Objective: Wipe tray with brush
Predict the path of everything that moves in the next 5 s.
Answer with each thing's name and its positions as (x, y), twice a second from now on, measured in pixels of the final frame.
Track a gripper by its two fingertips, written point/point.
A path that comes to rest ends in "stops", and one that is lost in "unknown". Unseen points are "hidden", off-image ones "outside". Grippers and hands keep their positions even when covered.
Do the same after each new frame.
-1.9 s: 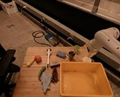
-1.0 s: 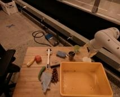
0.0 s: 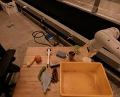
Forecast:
robot's right gripper: (89, 57)/(84, 46) (87, 52)/(82, 42) (76, 48)/(69, 40) (77, 48)/(69, 40) (73, 48)/(65, 41) (63, 50)/(54, 45) (58, 53)/(49, 49) (57, 53)/(48, 49) (53, 55)/(44, 52) (52, 57)/(43, 54) (52, 59)/(44, 57)

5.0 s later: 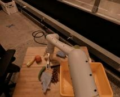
white dish brush: (49, 58) (48, 58) (49, 55) (51, 52) (59, 54) (64, 62) (67, 65) (71, 67) (80, 72) (81, 77) (80, 78)
robot's right gripper: (52, 59)/(44, 57) (48, 59)/(47, 59) (49, 57)/(48, 57) (52, 51)/(51, 51) (60, 54)/(59, 53) (66, 64)/(65, 63) (67, 66)/(66, 65) (70, 66)/(69, 66) (80, 72)/(80, 71) (79, 78)/(79, 77) (79, 78)/(79, 77)

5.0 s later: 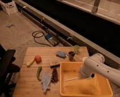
white dish brush: (80, 78) (80, 80) (83, 80) (83, 82) (84, 83) (86, 81) (85, 76) (83, 78) (83, 82) (86, 79) (83, 80)
robot's right gripper: (79, 78)/(79, 77) (79, 79)/(78, 79) (82, 80)/(82, 79) (80, 77)/(80, 76) (80, 82)/(79, 81) (87, 82)/(87, 81) (83, 74)/(83, 73) (80, 76)/(80, 76) (84, 84)/(83, 83) (84, 78)/(84, 78) (79, 74)/(79, 73)

